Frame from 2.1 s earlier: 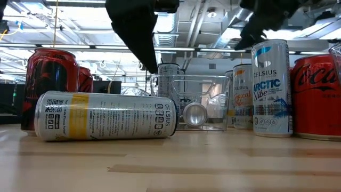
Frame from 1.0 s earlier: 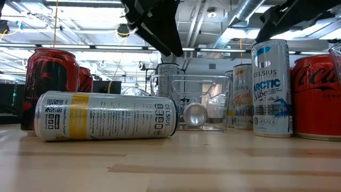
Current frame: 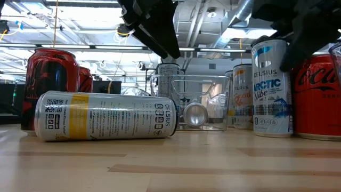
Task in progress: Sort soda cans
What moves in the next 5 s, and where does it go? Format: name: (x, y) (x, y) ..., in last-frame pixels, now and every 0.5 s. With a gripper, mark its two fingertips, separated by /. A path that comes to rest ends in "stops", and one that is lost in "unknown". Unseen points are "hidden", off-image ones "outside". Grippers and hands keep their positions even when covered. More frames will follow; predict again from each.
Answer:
white Celsius Arctic Vibe can: (272, 89) (238, 47) (211, 46) (188, 74) (174, 91) stops
robot's left gripper: (165, 57)/(176, 57) (145, 57)/(156, 58) (118, 42)/(130, 44) (107, 36)/(118, 36) (95, 49)/(106, 54) (92, 50)/(103, 56) (92, 50)/(103, 56) (93, 51)/(104, 57) (99, 53)/(109, 62) (101, 55)/(112, 64) (100, 56)/(111, 64)
robot's right gripper: (278, 70)/(254, 77) (247, 23)/(232, 35) (195, 23)/(190, 30) (171, 65)/(168, 69) (174, 49)/(169, 56) (193, 32)/(191, 39) (194, 90)/(193, 91) (187, 98)/(187, 98) (187, 108)/(187, 108) (190, 110)/(190, 110) (195, 96)/(195, 96)

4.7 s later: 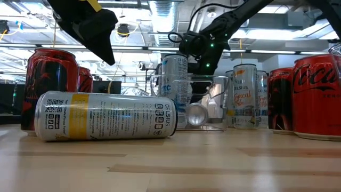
slim can with silver base: (196, 115) (205, 115) (207, 115) (209, 115) (208, 115) (206, 115) (205, 115) (207, 115) (207, 115) (206, 115) (204, 114)
robot's right gripper: (196, 111)/(196, 111) (192, 90)/(192, 90) (196, 109)/(196, 109) (203, 105)/(203, 105) (201, 104)/(201, 104) (197, 104)/(197, 104) (198, 106)/(198, 106) (202, 100)/(202, 100) (198, 92)/(198, 92) (198, 108)/(198, 108) (202, 109)/(202, 109)

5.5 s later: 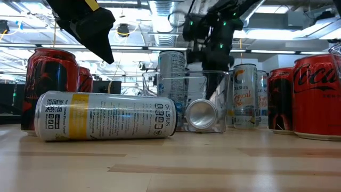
slim can with silver base: (202, 114) (200, 114) (201, 114) (201, 114) (198, 114) (194, 114) (193, 114) (194, 114) (196, 114) stops
robot's right gripper: (206, 99)/(206, 99) (203, 89)/(203, 90) (206, 78)/(201, 80) (217, 101)/(197, 98) (218, 102)/(197, 99) (215, 115)/(193, 110) (212, 112)/(191, 109) (194, 54)/(184, 56) (172, 40)/(177, 51) (162, 61)/(169, 69) (159, 72)/(169, 78)

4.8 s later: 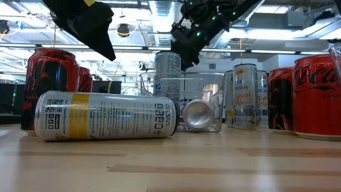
white Celsius can with blue band: (175, 97) (175, 97) (175, 97) (175, 97) (175, 97) (179, 86) (196, 52) (220, 33) (237, 57) (254, 81) (256, 86)
robot's left gripper: (101, 51)/(112, 59) (100, 52)/(111, 60) (99, 52)/(111, 60) (99, 51)/(110, 59) (99, 51)/(110, 59) (99, 51)/(110, 59) (97, 51)/(109, 58) (102, 44)/(115, 50) (105, 43)/(118, 47) (107, 44)/(121, 46) (108, 44)/(122, 46)
robot's right gripper: (163, 67)/(171, 73) (162, 72)/(171, 78) (163, 59)/(171, 68) (162, 70)/(172, 76) (167, 74)/(176, 79) (170, 71)/(176, 74) (192, 22)/(194, 30) outside outside/(218, 22) (243, 39)/(232, 49) (255, 49)/(245, 54)

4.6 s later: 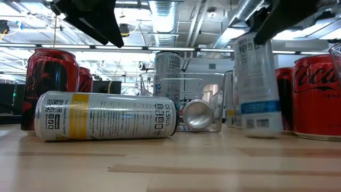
white Celsius can with blue band: (258, 85) (256, 86) (253, 87) stops
white Celsius can with blue band and barcode: hidden hidden hidden hidden hidden hidden hidden hidden hidden (174, 95) (184, 60)
robot's left gripper: (107, 44)/(121, 46) (108, 44)/(121, 47) (109, 42)/(121, 47) (105, 38)/(116, 45) (100, 42)/(104, 46) (124, 51)/(125, 48) (123, 71)/(123, 71) (116, 77)/(114, 77) (115, 77)/(113, 78) (115, 78)/(113, 79) (123, 66)/(123, 67)
robot's right gripper: (253, 39)/(241, 48) (257, 48)/(245, 54) (256, 39)/(242, 50) outside/(204, 13) (187, 25)/(188, 39) (189, 63)/(188, 70) (159, 48)/(165, 61) (155, 53)/(165, 63) (160, 72)/(172, 79) (166, 75)/(175, 79) (177, 38)/(184, 46)

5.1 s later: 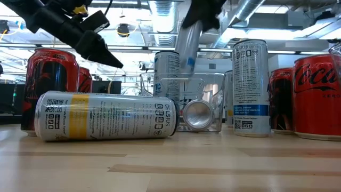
white Celsius Arctic Vibe can: (166, 91) (161, 88) (169, 90) (172, 90) (170, 91) (170, 91) (171, 91) (173, 88) (185, 64) (230, 8) (280, 32)
white Celsius can with blue band and barcode: (186, 51) (204, 24) (215, 60) (212, 77) (219, 78) stops
robot's left gripper: (123, 66)/(123, 66) (126, 59)/(128, 57) (128, 55)/(130, 50) (128, 53)/(129, 48) (128, 54)/(129, 49) (128, 55)/(128, 50) (124, 61)/(123, 58) (125, 59)/(126, 56) (130, 57)/(132, 54) (129, 57)/(131, 54) (136, 50)/(137, 44)
robot's right gripper: (183, 26)/(188, 36) outside (202, 29)/(200, 41) (200, 37)/(199, 49) (203, 26)/(201, 48) outside/(177, 7) (160, 42)/(170, 58) (167, 65)/(175, 73) (177, 37)/(183, 45) (244, 9)/(249, 18) (271, 15)/(277, 21)

